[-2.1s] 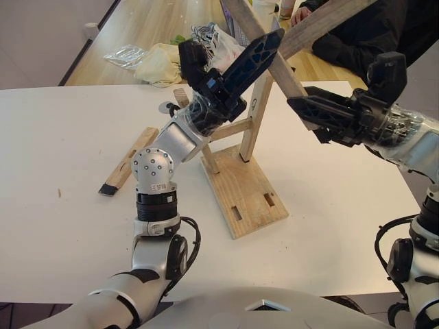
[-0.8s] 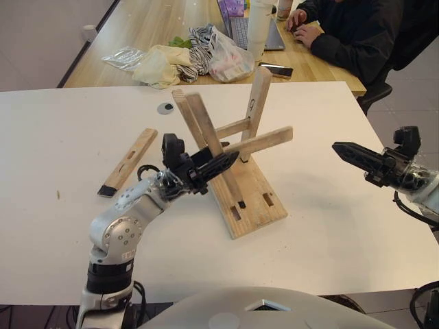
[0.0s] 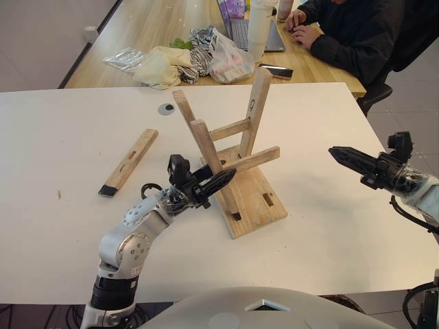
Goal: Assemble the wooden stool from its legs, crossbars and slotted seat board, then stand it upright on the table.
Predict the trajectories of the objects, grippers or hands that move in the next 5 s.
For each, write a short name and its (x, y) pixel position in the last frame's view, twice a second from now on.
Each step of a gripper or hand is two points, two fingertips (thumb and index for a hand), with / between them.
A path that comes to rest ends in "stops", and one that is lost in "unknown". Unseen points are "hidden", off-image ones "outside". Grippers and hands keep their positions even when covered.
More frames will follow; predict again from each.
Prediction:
slotted wooden seat board: (244, 190) (239, 182) (239, 178) (235, 174) stops
H-shaped wooden leg pair: (228, 127) (225, 120) (230, 117) (232, 113) stops
wooden leg with crossbar: (226, 166) (232, 173) (232, 178) (228, 177) stops
black-tipped wooden leg: (129, 162) (129, 162) (129, 162) (129, 162) (130, 162) (135, 135) (155, 27) (194, 42) (234, 57) (259, 86) (280, 117)
left gripper: (236, 169)/(226, 161) (239, 182)/(229, 166) (237, 189)/(231, 171) (182, 171)/(169, 151) (142, 163)/(125, 153) (143, 135)/(129, 131) (163, 17)/(146, 18) (201, 41)/(186, 39) (238, 66)/(226, 60) (235, 79)/(223, 72) (221, 90)/(209, 80)
right gripper: (328, 150)/(332, 148) (325, 152)/(329, 149) (324, 153)/(329, 151) (324, 158)/(329, 157) (322, 160)/(327, 158) (321, 143)/(327, 142) (321, 72)/(330, 74) (287, 52)/(297, 55) (252, 31)/(264, 36) (258, 64)/(267, 65) (273, 110)/(279, 105)

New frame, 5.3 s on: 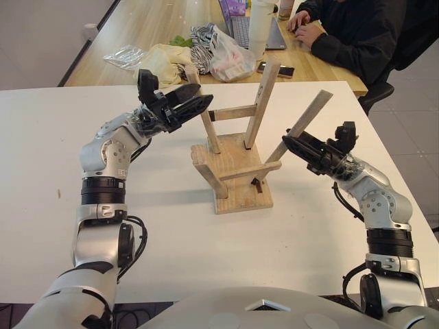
slotted wooden seat board: (233, 173) (229, 169) (232, 168) (238, 168) (237, 168) (225, 167) (222, 160) (215, 155) (219, 148) (226, 156) (236, 152)
H-shaped wooden leg pair: (233, 112) (227, 108) (232, 107) (239, 108) (240, 108) (230, 107) (229, 102) (217, 97) (224, 88) (219, 95) (240, 97)
wooden leg with crossbar: (226, 175) (220, 169) (222, 168) (224, 166) (217, 163) (197, 156) (191, 146) (183, 139) (188, 132) (206, 149) (281, 132)
black-tipped wooden leg: (293, 136) (303, 155) (300, 156) (296, 156) (284, 156) (261, 156) (250, 148) (237, 138) (244, 134) (266, 136) (277, 95)
left gripper: (213, 96)/(200, 86) (212, 97)/(199, 87) (212, 97)/(199, 87) (213, 97)/(199, 86) (229, 99)/(216, 75) (268, 106)/(256, 51) (221, 129)/(218, 104) (224, 134)/(226, 112) outside (212, 136)/(204, 125) (222, 196)/(217, 180)
right gripper: (282, 138)/(287, 130) (291, 161)/(295, 148) (287, 167)/(289, 149) (284, 169)/(284, 151) (273, 171)/(273, 153) (250, 171)/(252, 154) (239, 162)/(246, 144) (230, 151)/(237, 134) (243, 176)/(248, 161) (241, 168)/(252, 151) (287, 145)/(302, 128)
hand on the left: (299, 25)/(291, 31) (298, 26)/(290, 32) (299, 25)/(291, 31) (298, 24)/(291, 30) (297, 24)/(289, 30) (295, 23)/(287, 29) (294, 33)/(285, 38) (290, 31)/(283, 37) (302, 22)/(294, 28) stops
hand on the right: (303, 27)/(296, 32) (301, 28)/(293, 32) (302, 27)/(294, 32) (302, 27)/(294, 32) (300, 28)/(293, 33) (297, 29)/(289, 34) (298, 32)/(289, 37) (293, 32)/(285, 36) (305, 22)/(297, 28) (300, 23)/(293, 29) (307, 25)/(299, 30)

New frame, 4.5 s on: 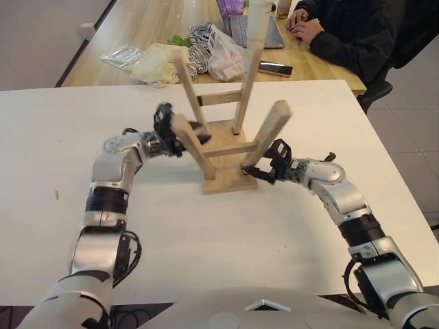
slotted wooden seat board: (226, 156) (236, 152) (235, 172) (233, 192) (232, 177) (233, 171) (236, 157) (243, 66) (239, 39) (233, 34) (233, 36)
H-shaped wooden leg pair: (219, 95) (240, 97) (235, 114) (229, 132) (229, 146) (227, 148) (232, 144) (237, 99) (236, 89) (234, 91) (234, 93)
wooden leg with crossbar: (206, 149) (281, 132) (282, 133) (283, 133) (270, 118) (266, 115) (271, 106) (265, 53) (258, 50) (253, 59) (253, 61)
black-tipped wooden leg: (266, 136) (277, 95) (271, 112) (264, 129) (258, 145) (255, 148) (260, 144) (269, 96) (268, 85) (264, 86) (264, 88)
left gripper: (212, 136)/(204, 125) (222, 196)/(217, 180) (212, 184)/(205, 173) (202, 172)/(192, 166) (181, 161)/(174, 154) (173, 179)/(169, 167) (191, 166)/(189, 156) (193, 68)/(190, 72) (172, 67)/(164, 76) (160, 94)/(148, 103) (189, 100)/(176, 109)
right gripper: (241, 168)/(252, 151) (287, 145)/(302, 128) (276, 154)/(289, 143) (266, 163)/(276, 157) (281, 150)/(289, 149) (291, 170)/(299, 162) (275, 161)/(283, 151) (298, 56)/(299, 63) (309, 51)/(310, 61) (313, 76)/(316, 85) (301, 87)/(304, 96)

